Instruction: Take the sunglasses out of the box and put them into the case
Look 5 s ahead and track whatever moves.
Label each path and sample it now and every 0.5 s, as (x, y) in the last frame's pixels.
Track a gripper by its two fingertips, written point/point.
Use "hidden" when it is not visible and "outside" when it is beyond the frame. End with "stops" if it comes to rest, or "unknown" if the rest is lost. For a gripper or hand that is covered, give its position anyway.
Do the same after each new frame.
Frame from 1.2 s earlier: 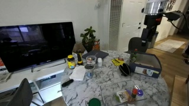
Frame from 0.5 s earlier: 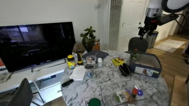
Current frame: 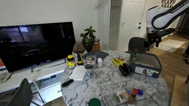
white-framed sunglasses: hidden hidden hidden hidden hidden hidden hidden (137, 59) (135, 58) (132, 58) (130, 57)
gripper: (157, 47)/(149, 51) (152, 47)/(144, 50) (145, 54)/(138, 55) (142, 56)/(136, 57) (140, 59)/(134, 59) (136, 62)/(133, 62) (134, 63)/(133, 63) (137, 60)/(136, 60) (145, 56)/(145, 56) (131, 53)/(131, 53) (129, 57)/(129, 57)

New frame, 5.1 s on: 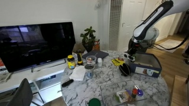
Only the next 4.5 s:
white-framed sunglasses: (129, 57) (130, 57) (127, 58) (124, 60) (123, 60) (123, 61) (123, 63) (124, 66) (124, 68) (124, 69)
gripper: (130, 58)/(129, 58) (131, 57)/(130, 57) (128, 58)/(128, 58) (124, 60)/(124, 60) (124, 60)/(123, 60) (124, 61)/(123, 61) (122, 63)/(122, 63) (123, 66)/(122, 66) (125, 69)/(124, 69) (125, 64)/(120, 65)

